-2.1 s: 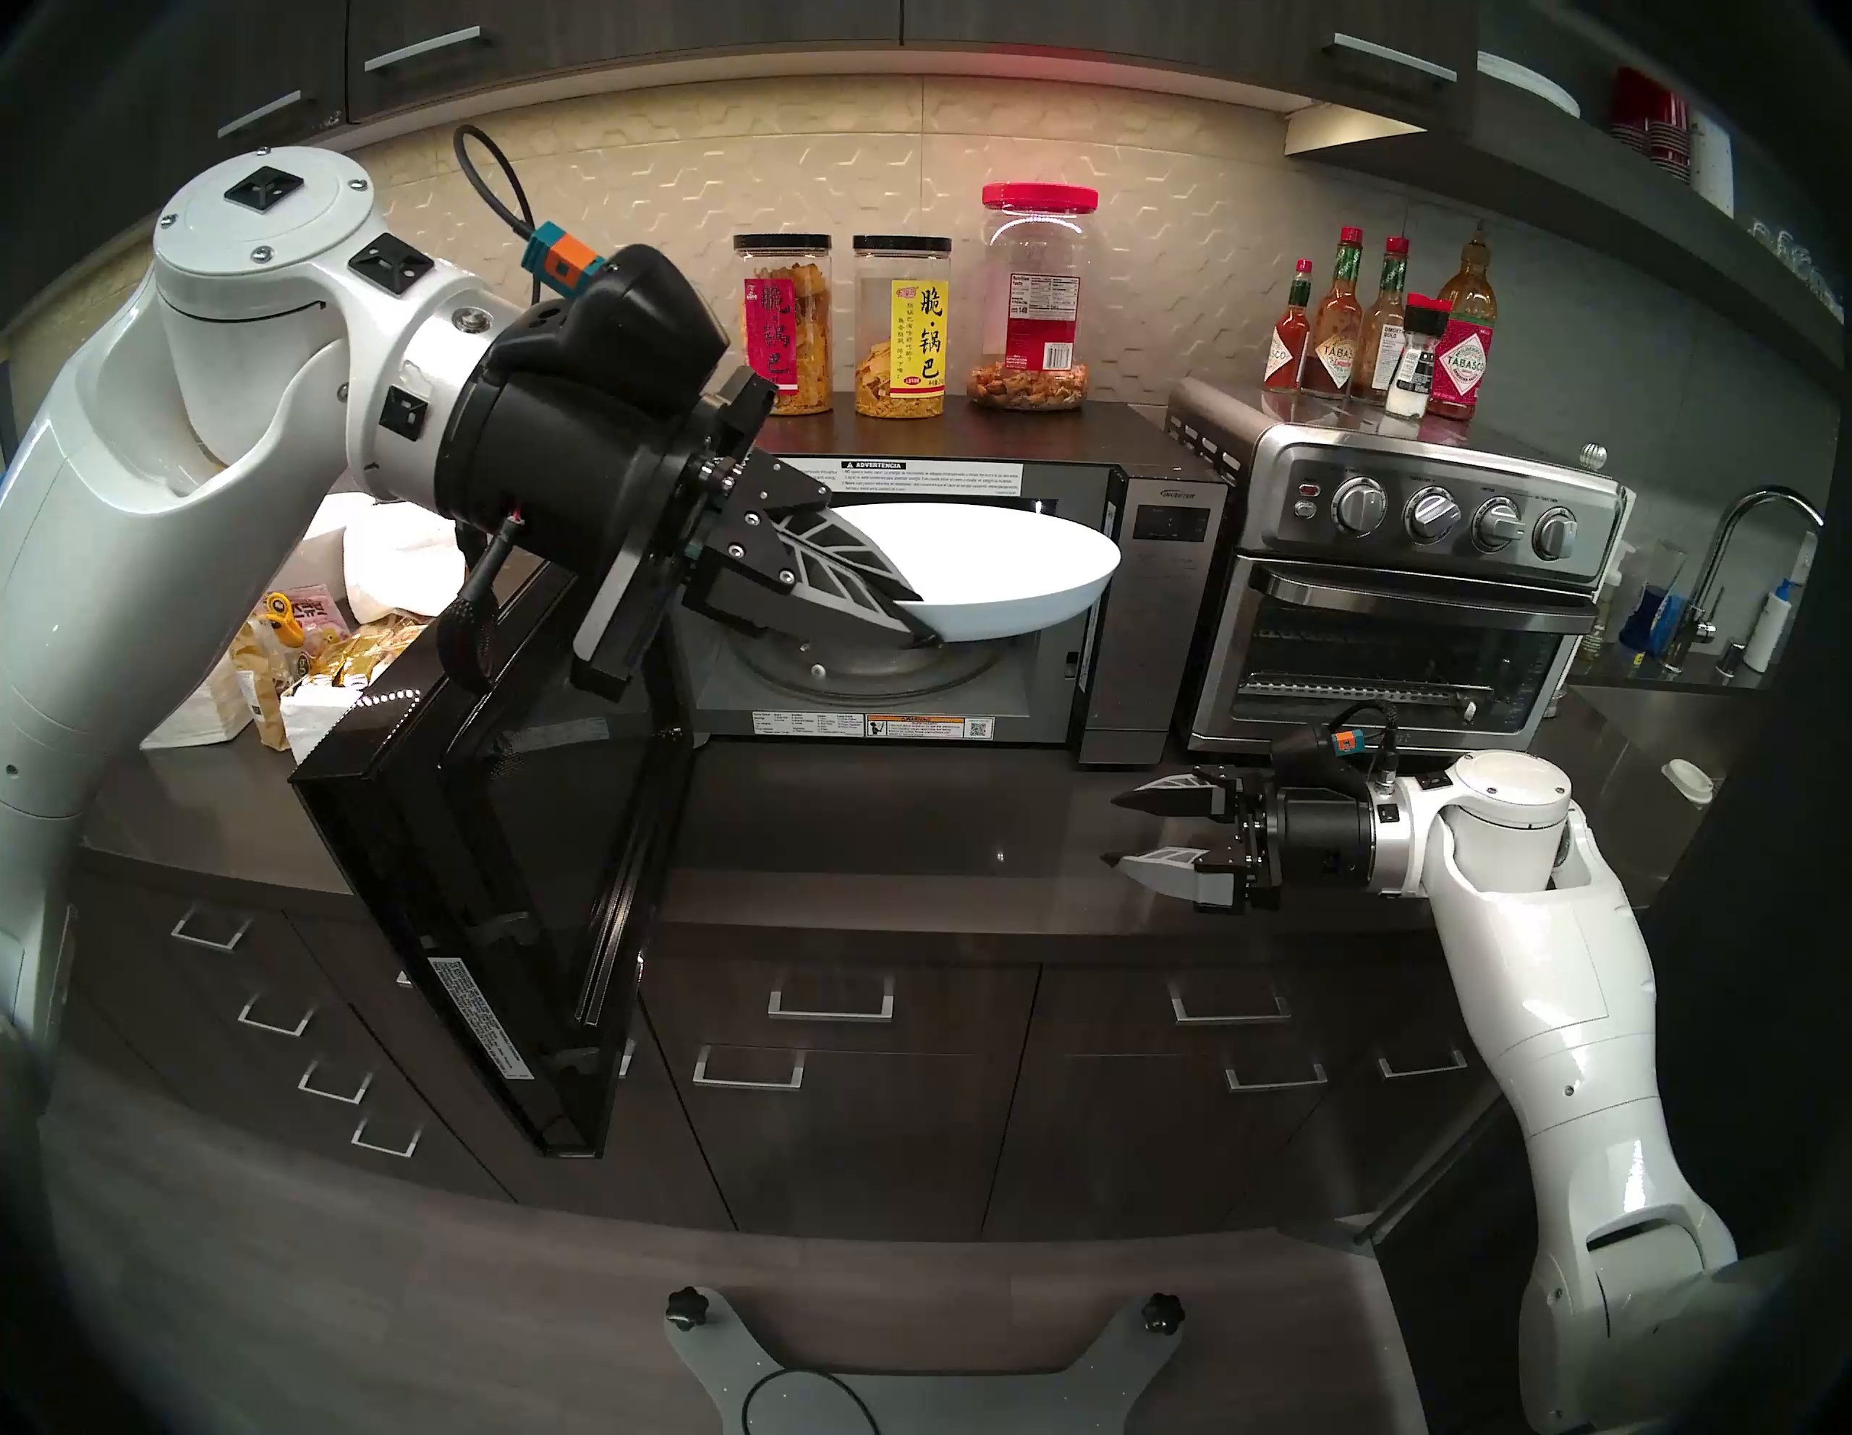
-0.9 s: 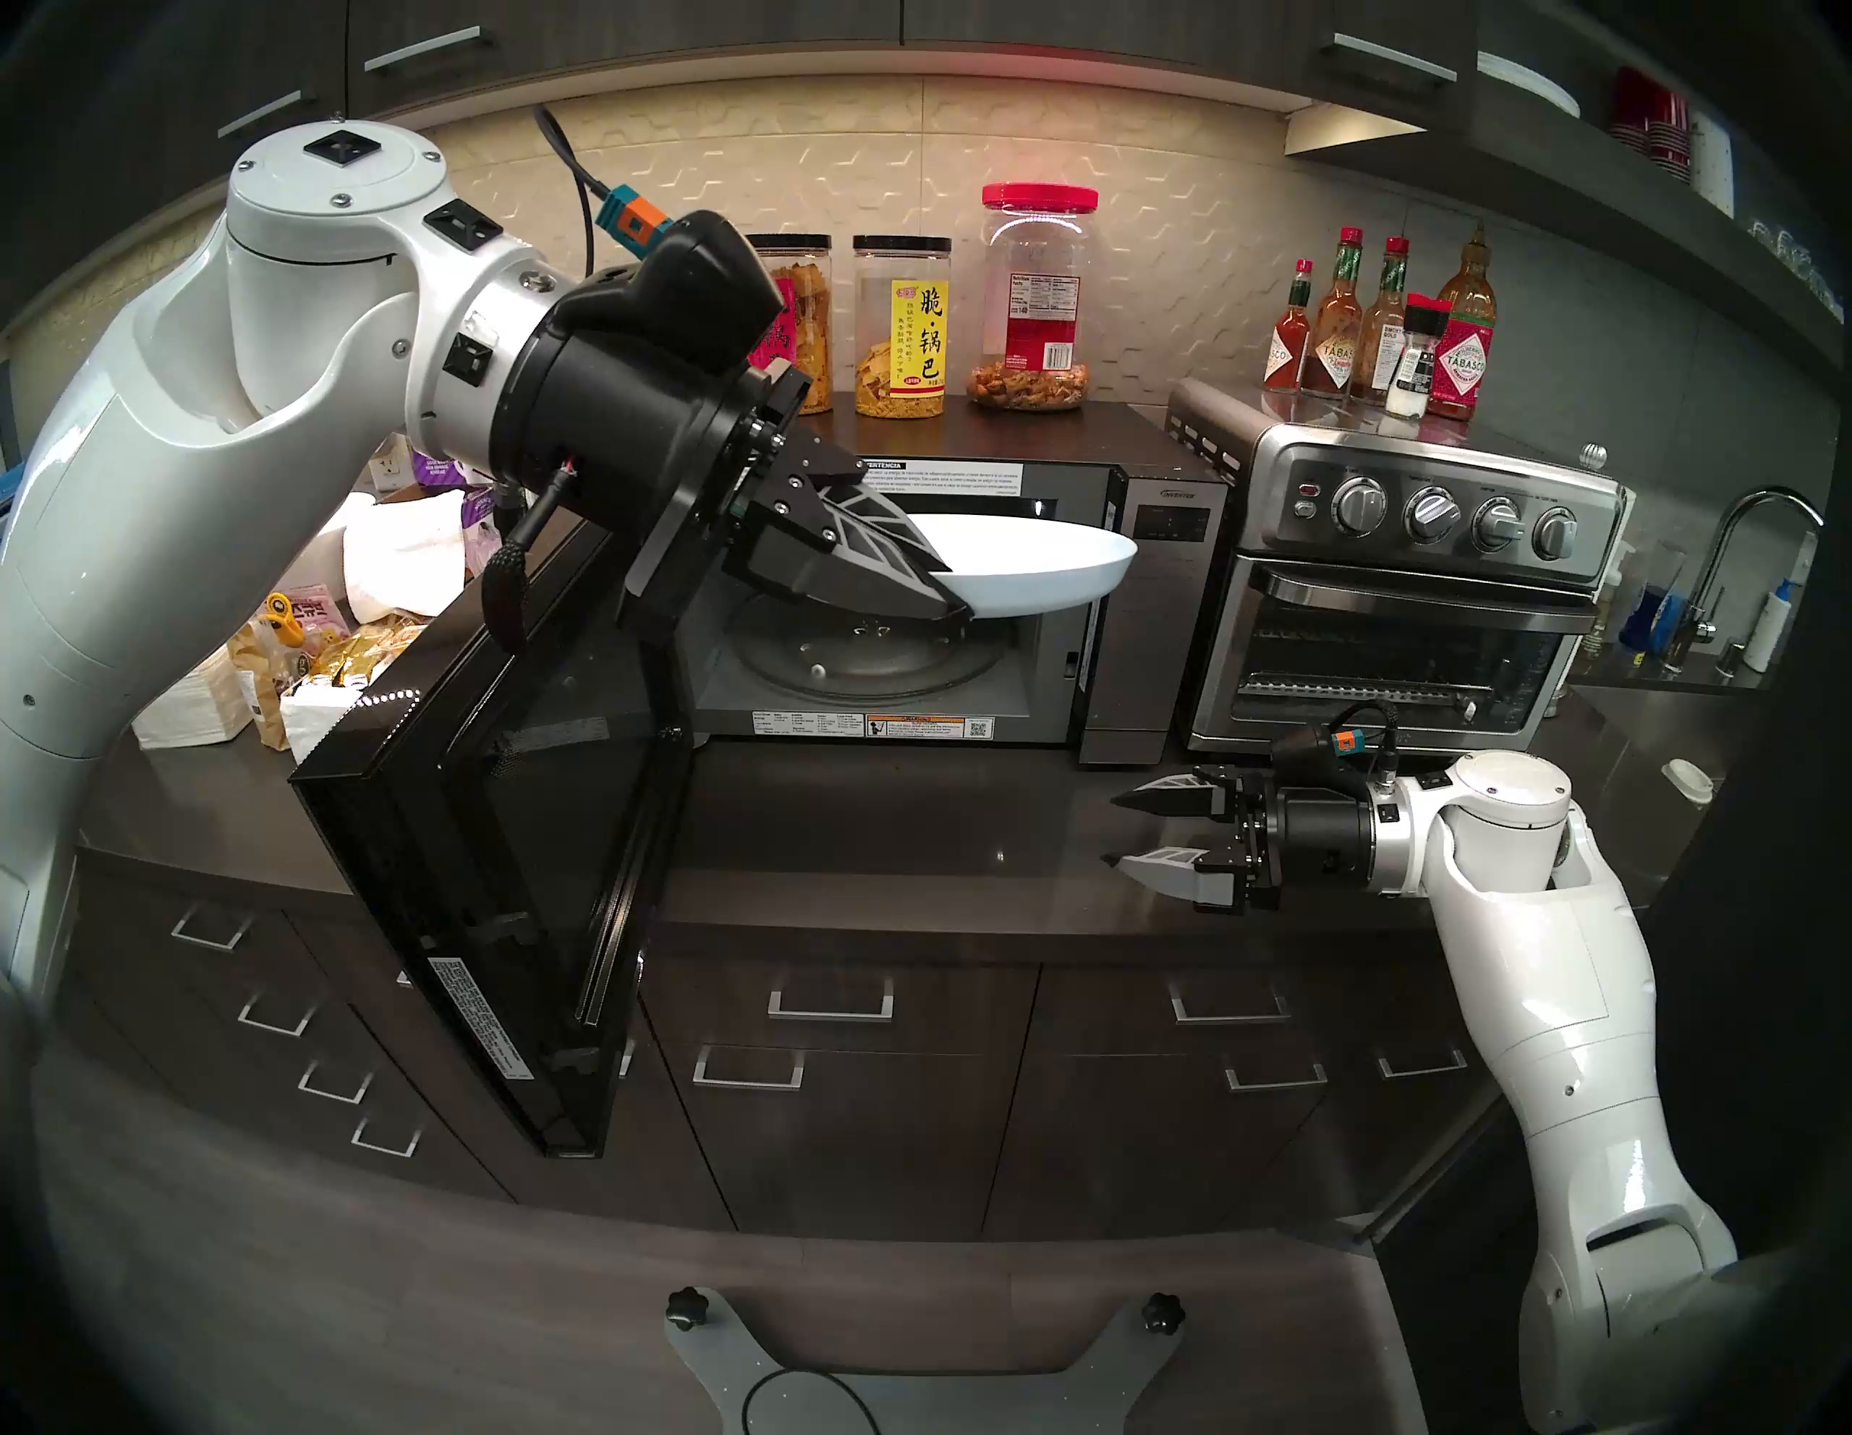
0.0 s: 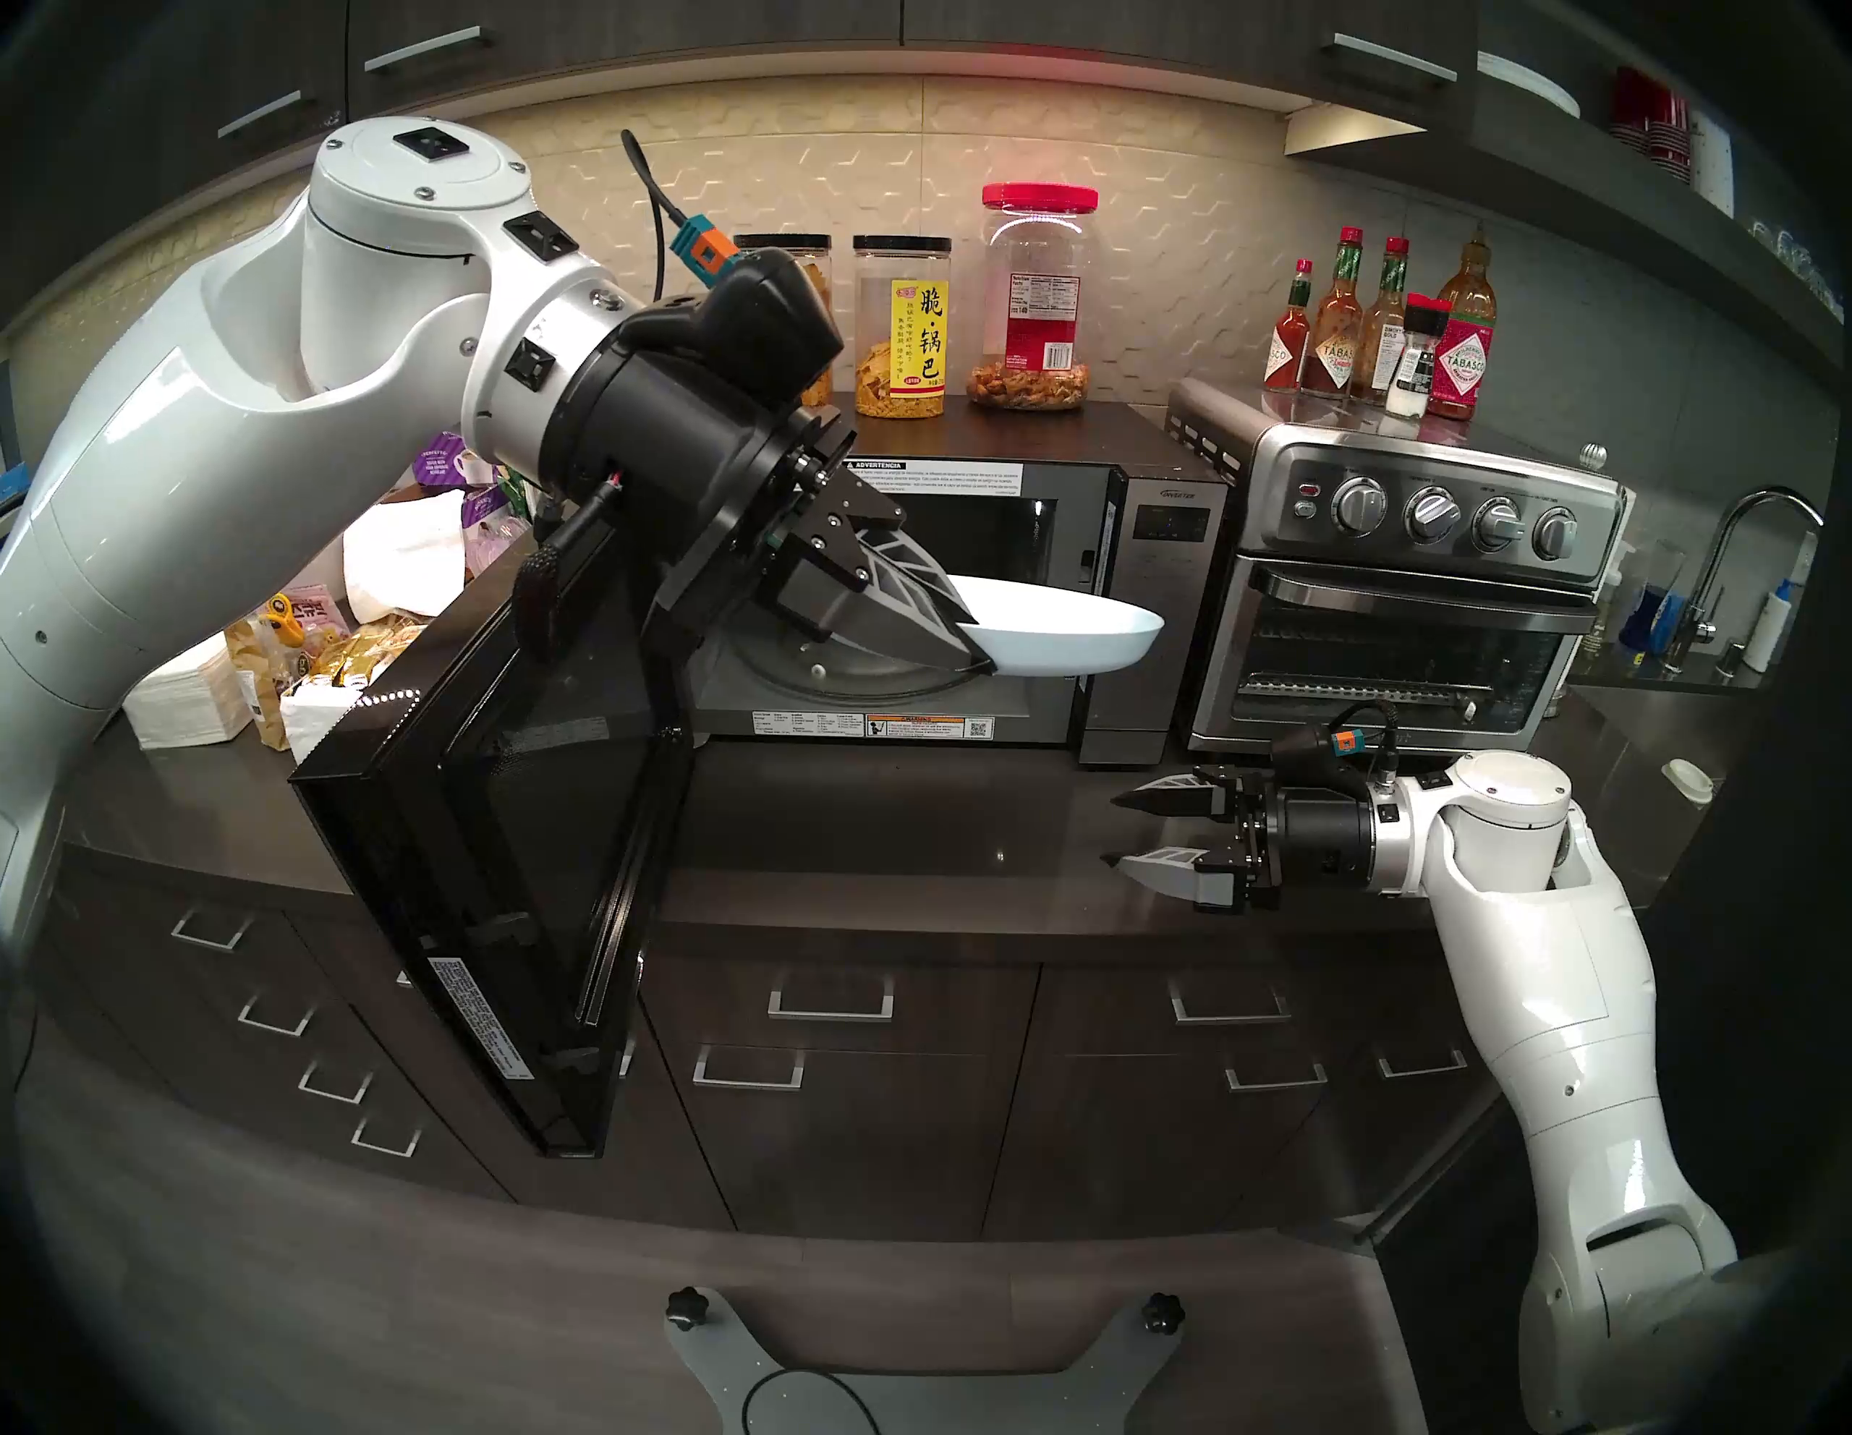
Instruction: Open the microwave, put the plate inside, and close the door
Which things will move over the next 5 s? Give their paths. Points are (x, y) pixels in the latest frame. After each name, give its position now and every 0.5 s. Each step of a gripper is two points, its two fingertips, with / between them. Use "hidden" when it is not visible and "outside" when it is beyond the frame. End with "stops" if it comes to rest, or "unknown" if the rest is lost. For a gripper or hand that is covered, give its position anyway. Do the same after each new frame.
light blue plate: (1010, 622) (1016, 605) (1022, 642) (990, 677) (979, 677) (975, 686) stops
robot's left gripper: (980, 656)/(978, 661) (984, 634)/(983, 638) (984, 669)/(982, 673) (954, 712)/(951, 716) (932, 711)/(929, 715) (936, 733)/(934, 737) stops

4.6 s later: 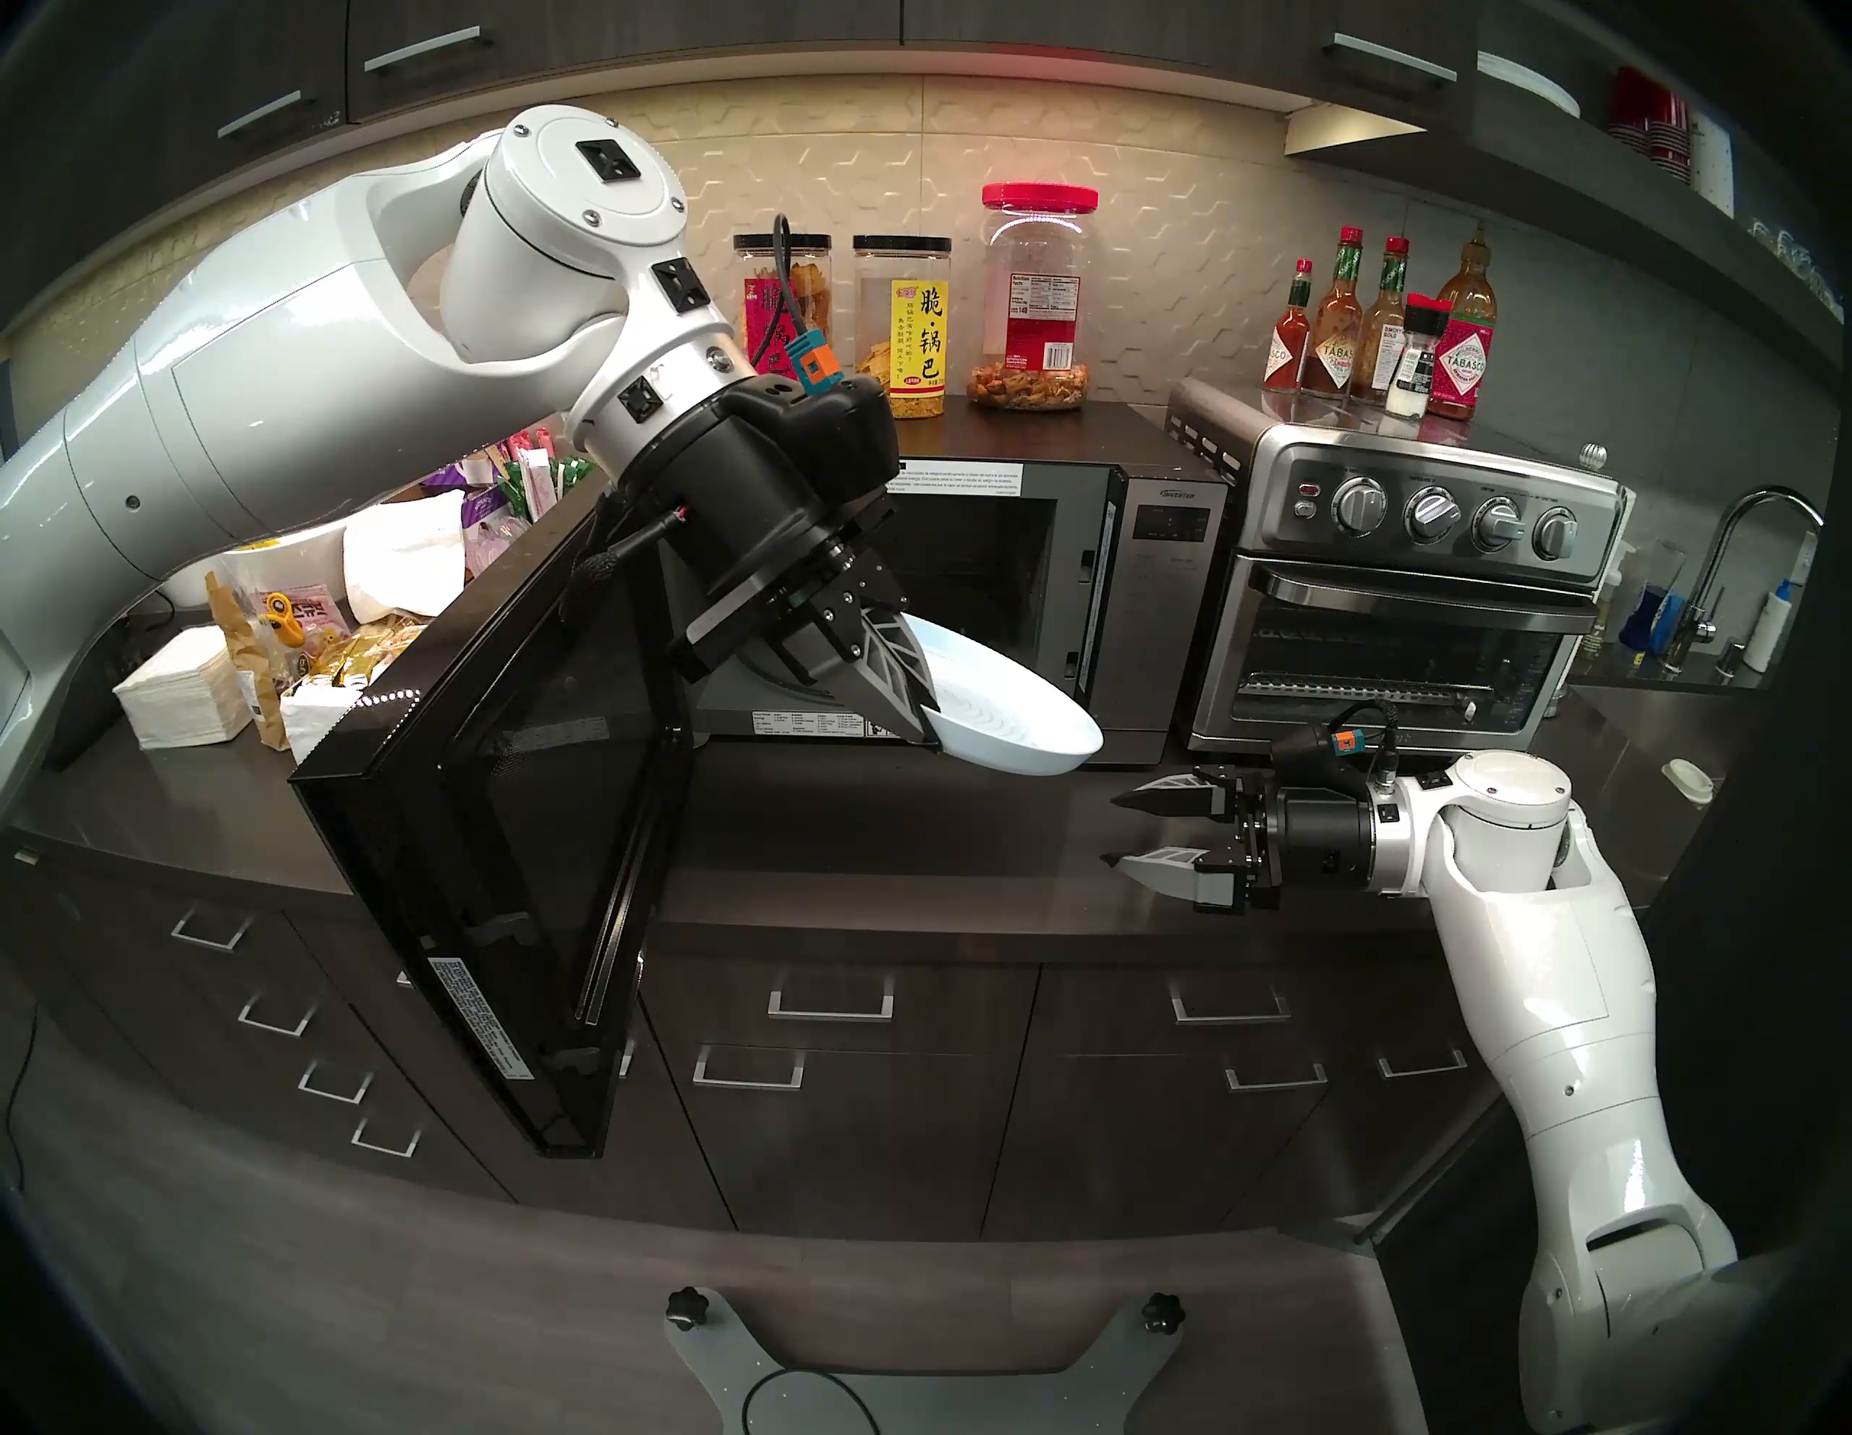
robot's right gripper: (1120, 807)/(1112, 863) (1120, 807)/(1112, 863) (1120, 807)/(1111, 862) (1116, 791)/(1105, 845) (1137, 739)/(1114, 776) (1145, 694)/(1118, 720) (1171, 650)/(1145, 669) (1228, 623)/(1209, 633) (1243, 653)/(1233, 663) (1220, 696)/(1216, 712) (1194, 692)/(1194, 709)

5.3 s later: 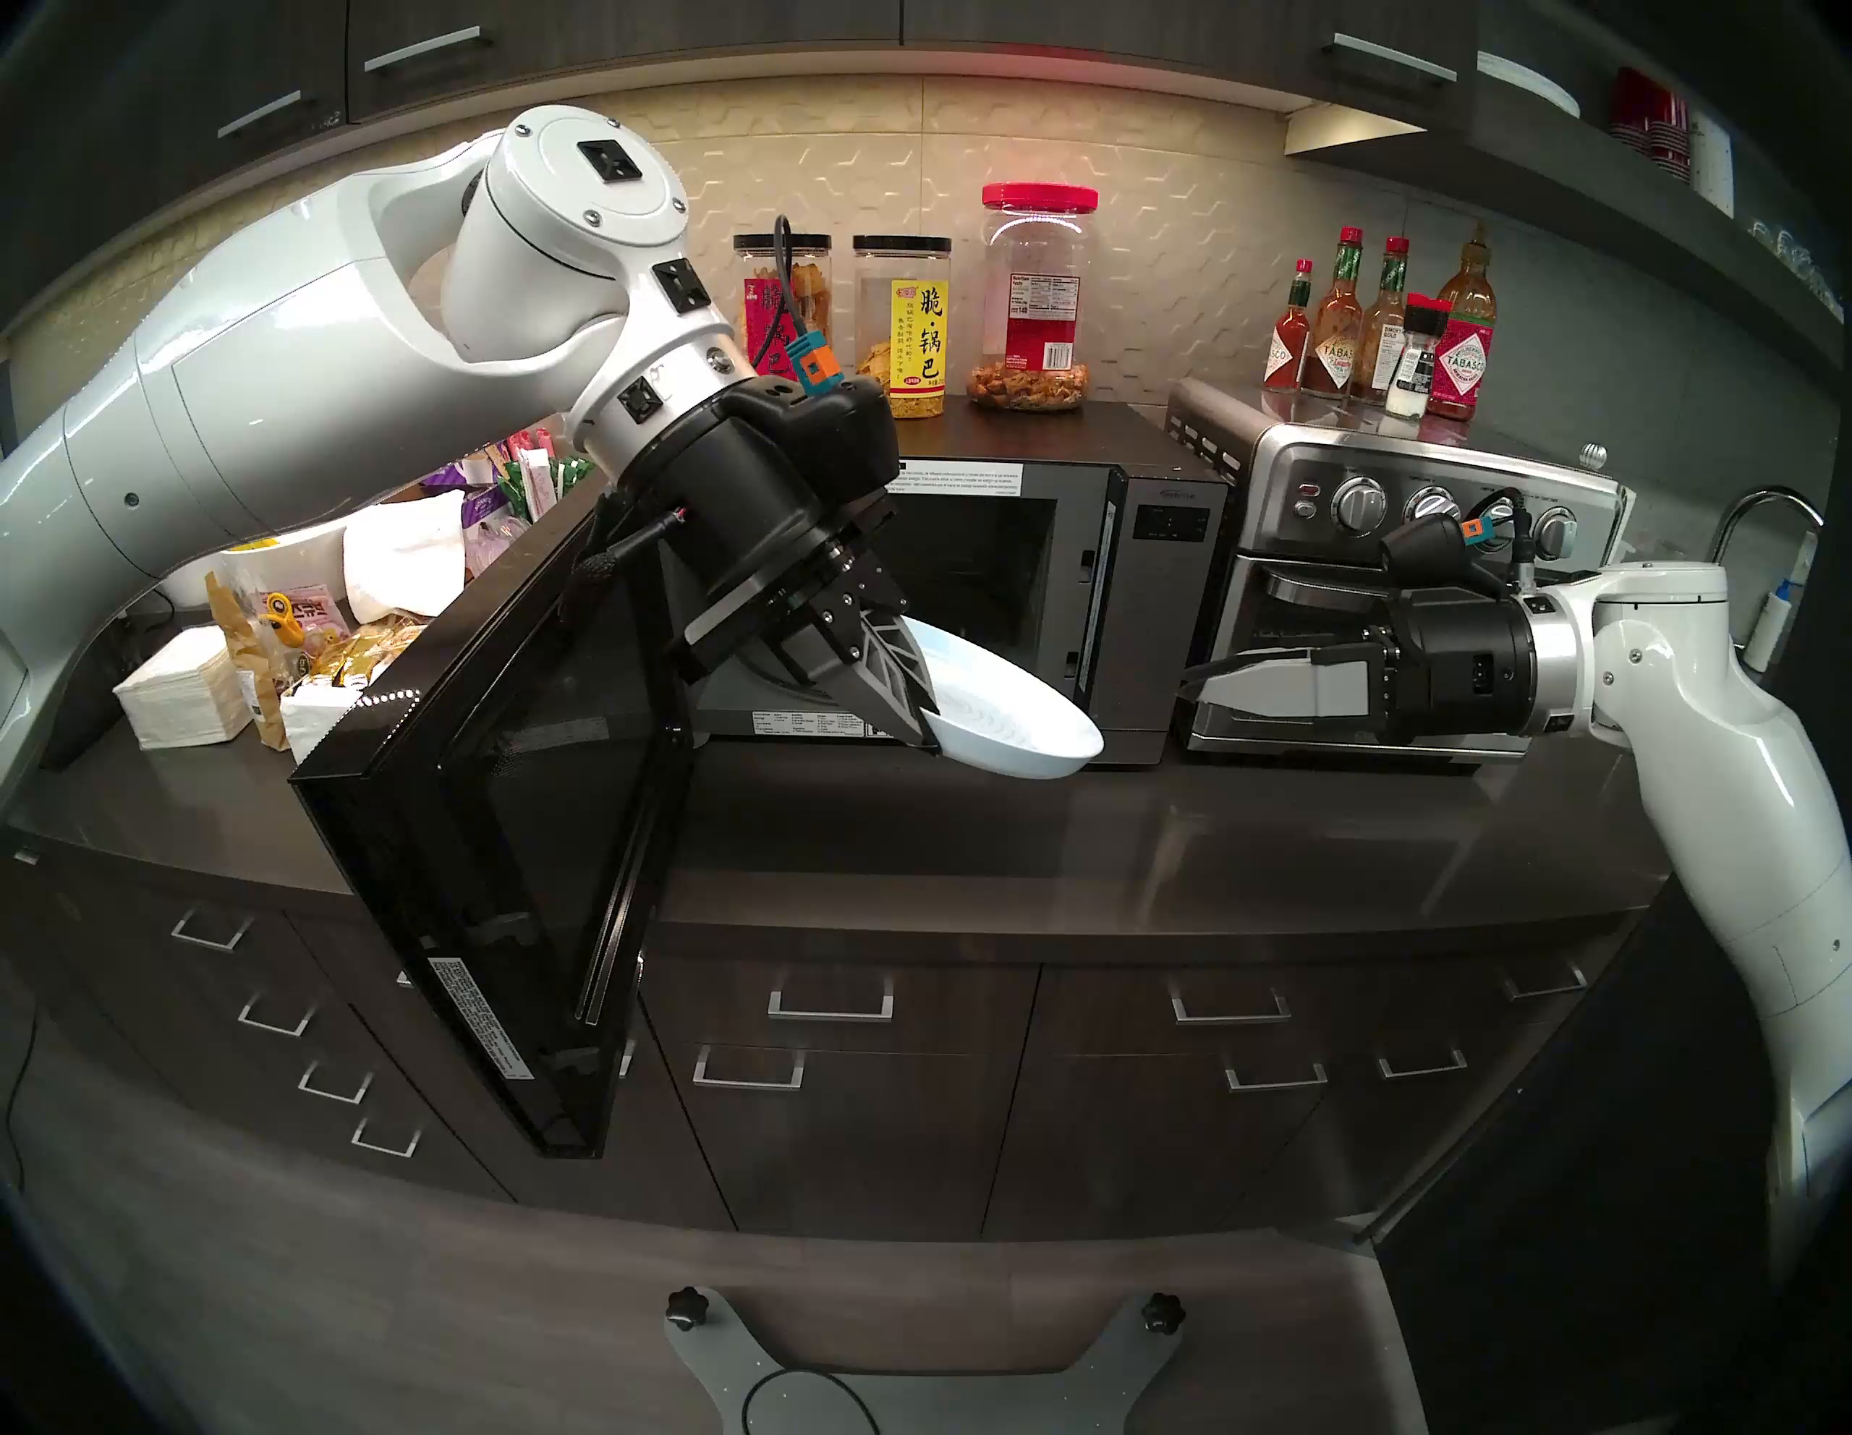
robot's right gripper: (1191, 684)/(1192, 700) (1191, 682)/(1191, 696) (1180, 676)/(1173, 688) (1156, 679)/(1130, 691) (1135, 691)/(1100, 697) (1115, 704)/(1071, 707) (1099, 707)/(1051, 706) (1091, 713)/(1039, 711) stops

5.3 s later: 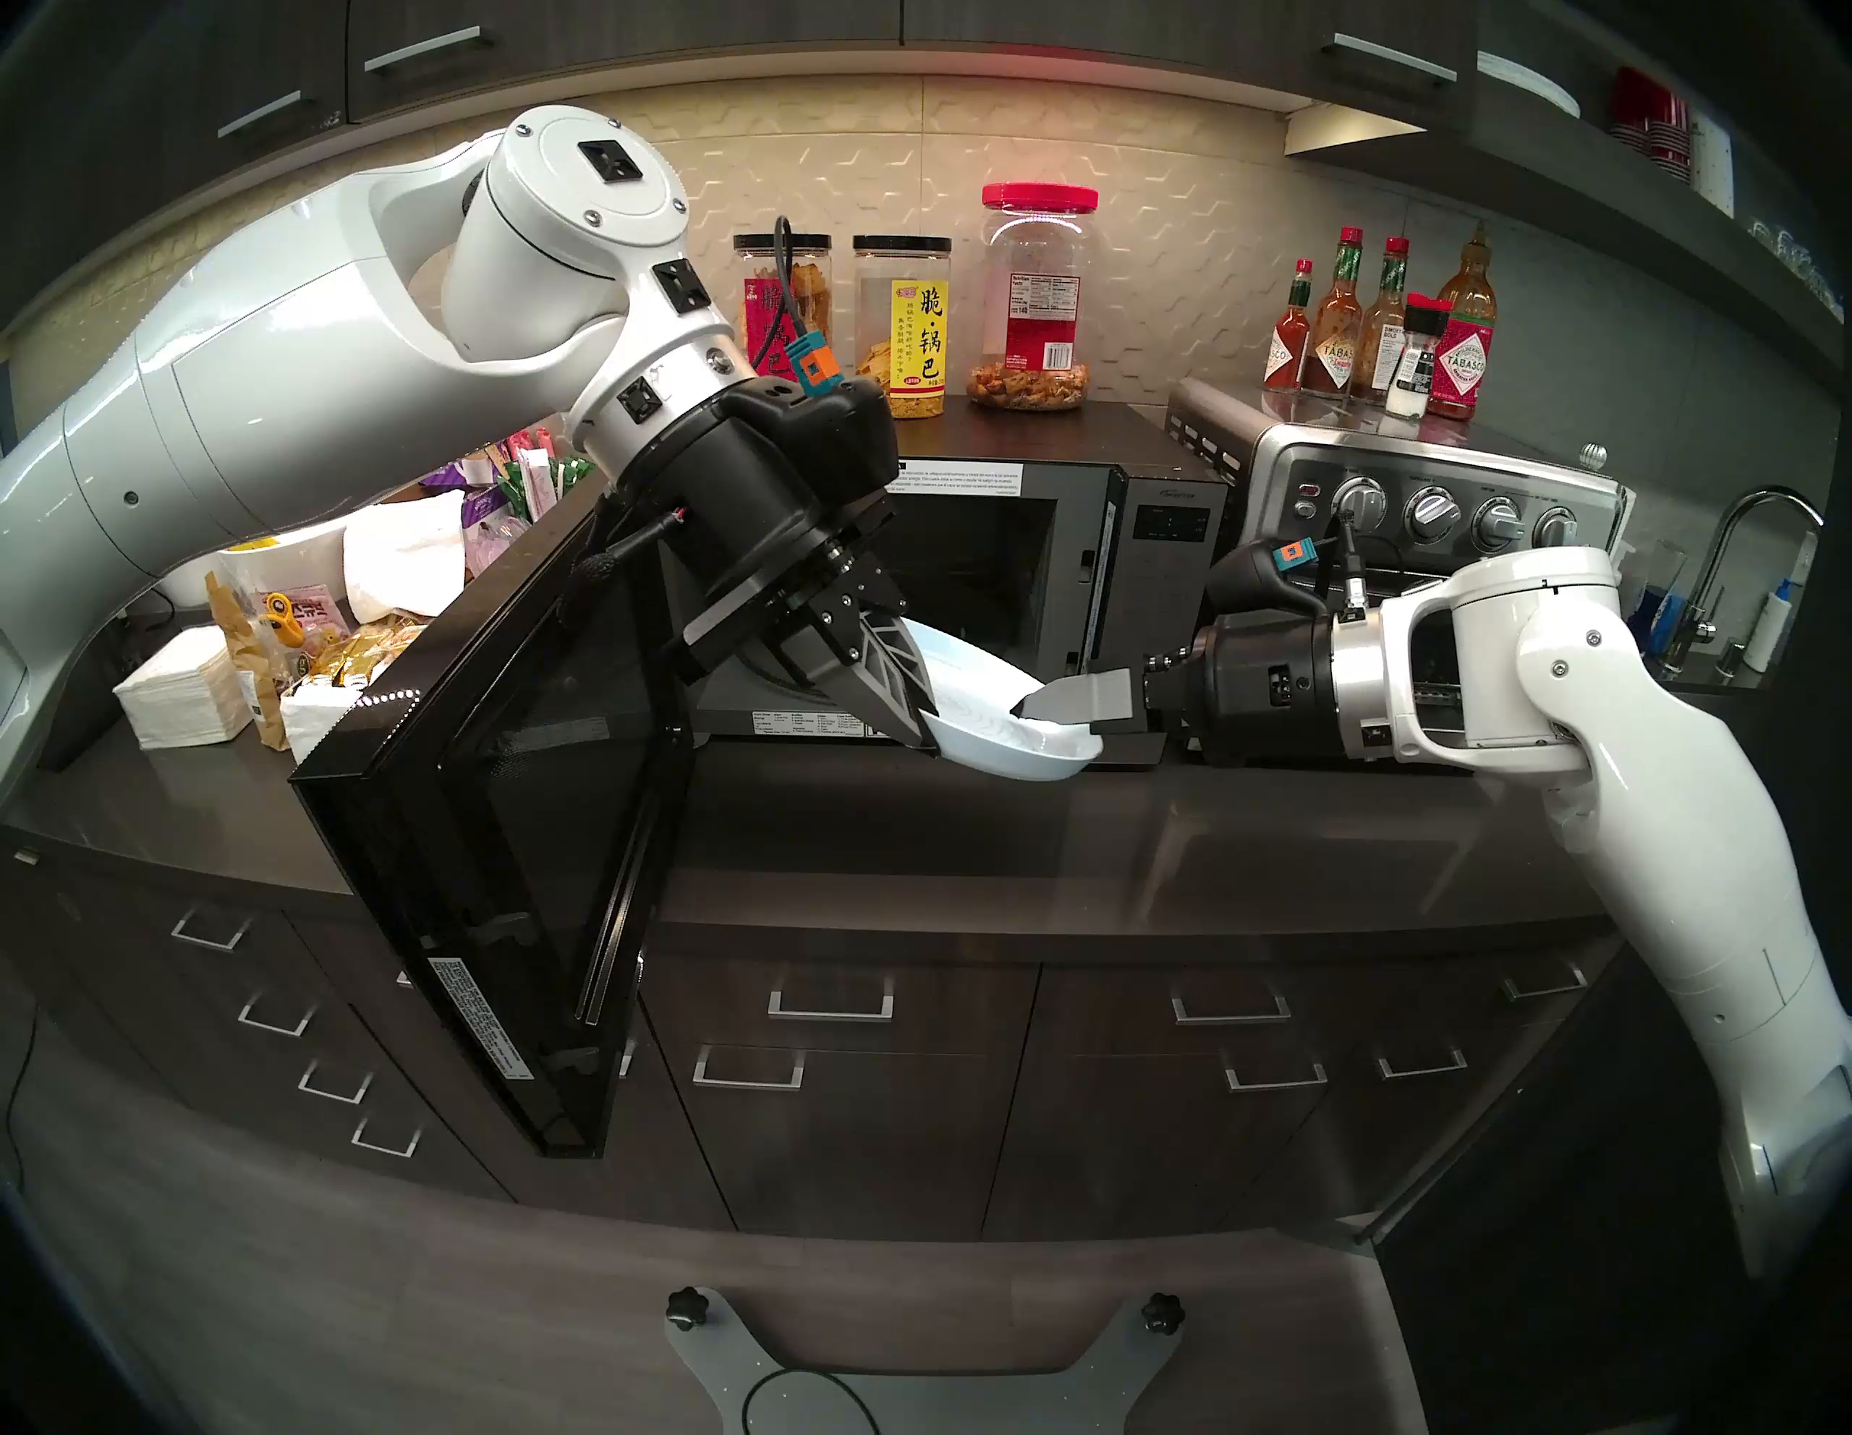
light blue plate: (972, 694) (972, 694) (972, 694) (972, 694) (972, 694) (972, 694) (972, 697) (972, 697) (969, 697) (964, 705) (953, 742)
robot's right gripper: (1078, 721)/(1022, 717) (1070, 725)/(1014, 718) (1072, 718)/(1014, 707) (1065, 724)/(1006, 710) (1062, 728)/(1003, 713) (1059, 728)/(1000, 713) (1059, 727)/(1000, 711) (1053, 725)/(1007, 713) stops

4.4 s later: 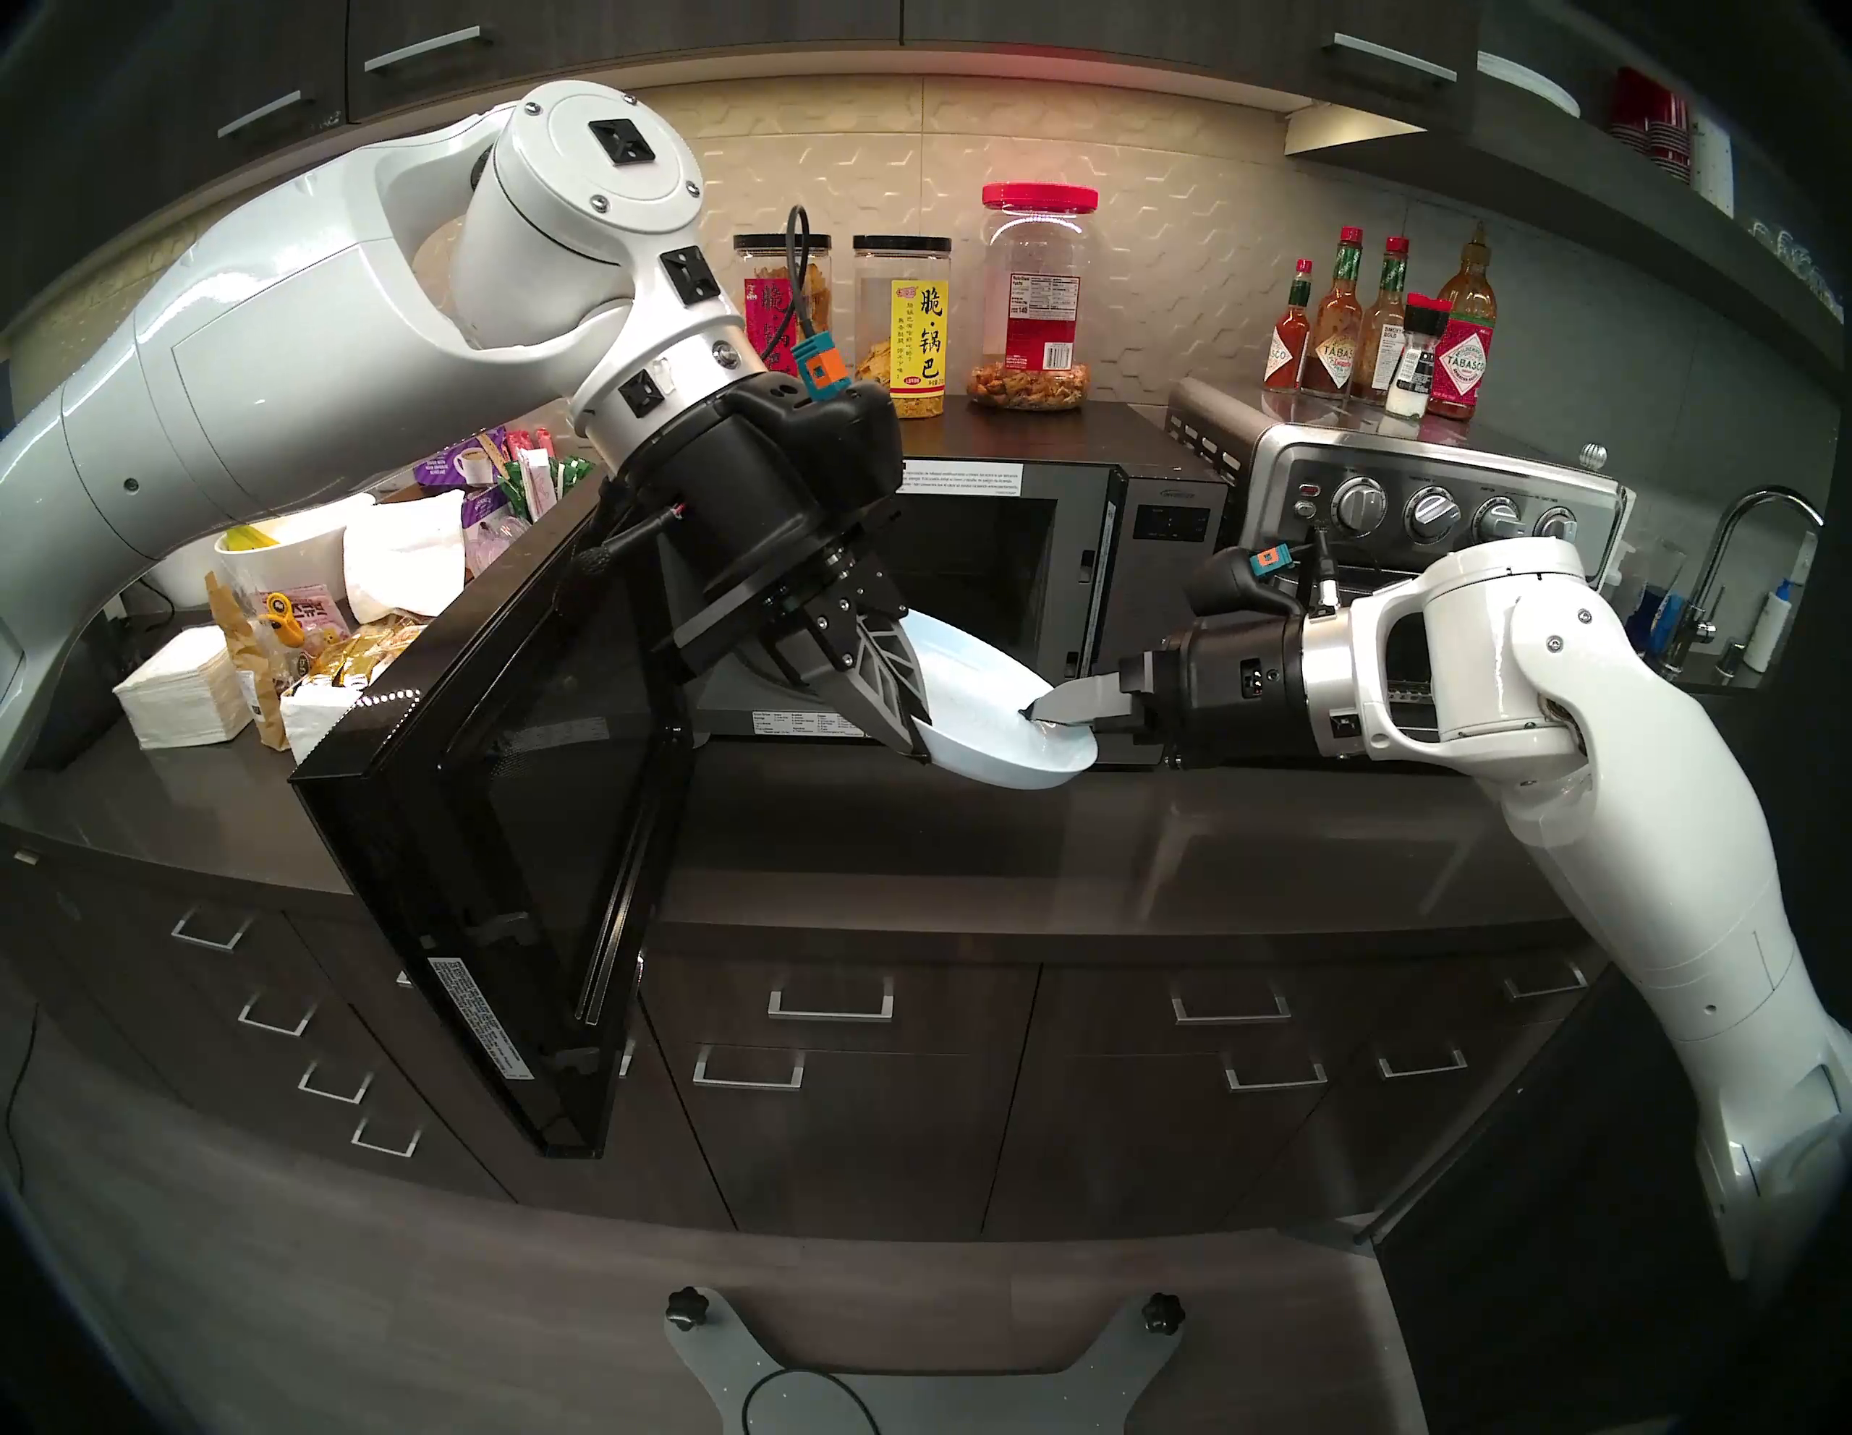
light blue plate: (967, 697) (955, 734) (947, 765) (951, 768) (954, 769) (951, 771) (950, 770) (954, 771) (959, 779) stops
robot's left gripper: (923, 747)/(920, 751) (923, 746)/(920, 749) (958, 689)/(892, 780) (967, 677)/(896, 781) (952, 656)/(878, 772) (898, 629)/(826, 760) (816, 573)/(769, 706) (757, 490)/(740, 611) (728, 432)/(720, 538) (700, 418)/(695, 508) (670, 433)/(673, 510)

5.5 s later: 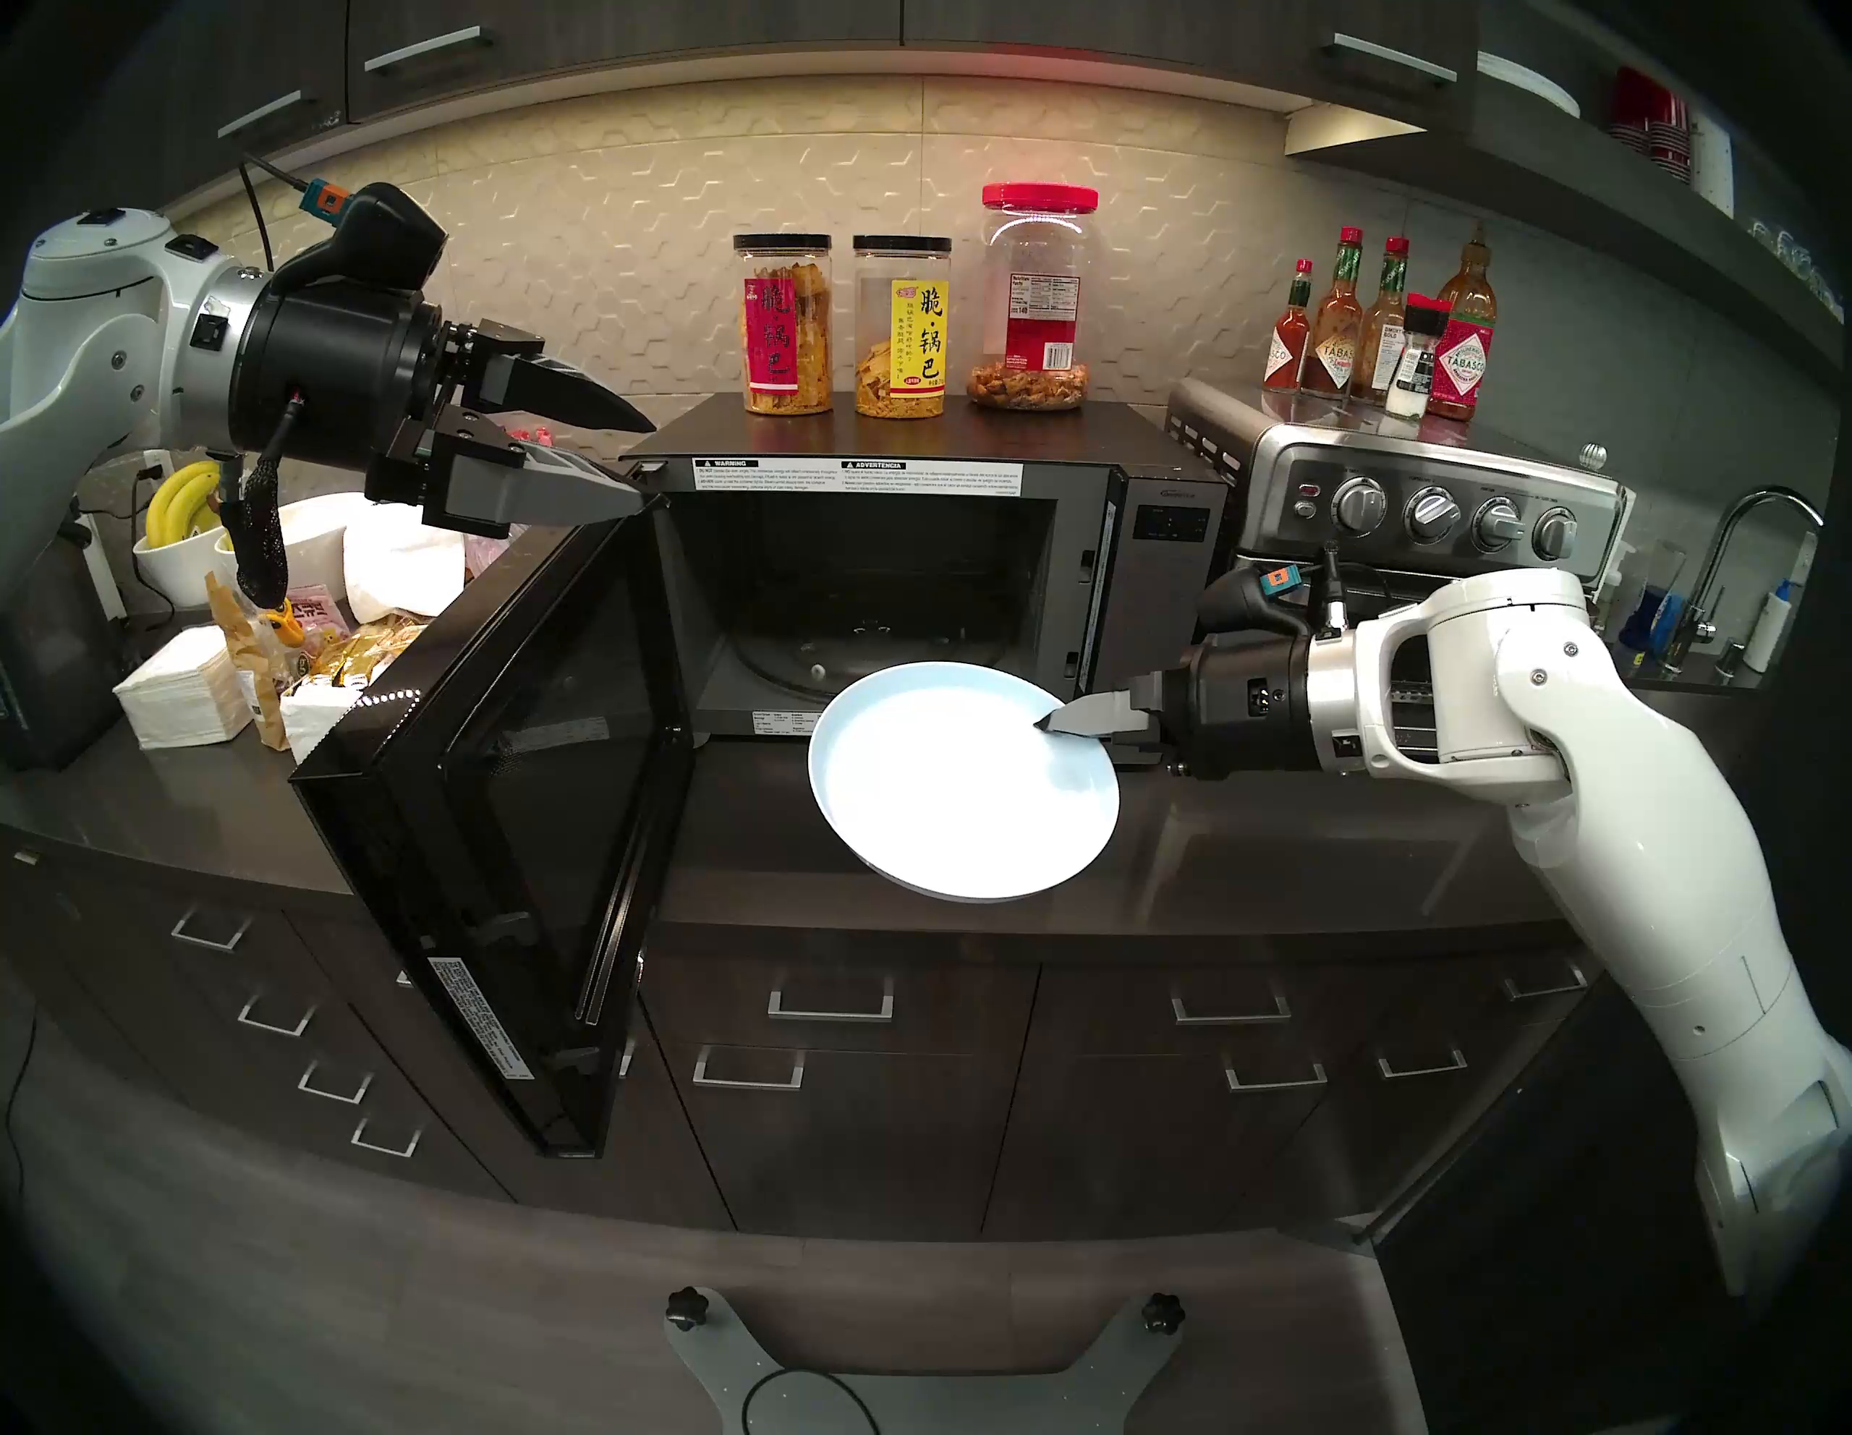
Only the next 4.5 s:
light blue plate: (964, 781) (966, 781) (970, 781) (965, 785) (950, 779) (933, 766) (906, 750) (874, 732) (859, 722) (845, 713)
robot's right gripper: (1052, 730)/(1050, 730) (1054, 729)/(1051, 729) (1058, 731)/(1056, 730) (1056, 731)/(1054, 730) (1034, 738)/(1031, 738) (1018, 725)/(1016, 724) (1002, 710)/(999, 709) (963, 696)/(960, 695) (938, 679)/(936, 679) (938, 683)/(935, 682)

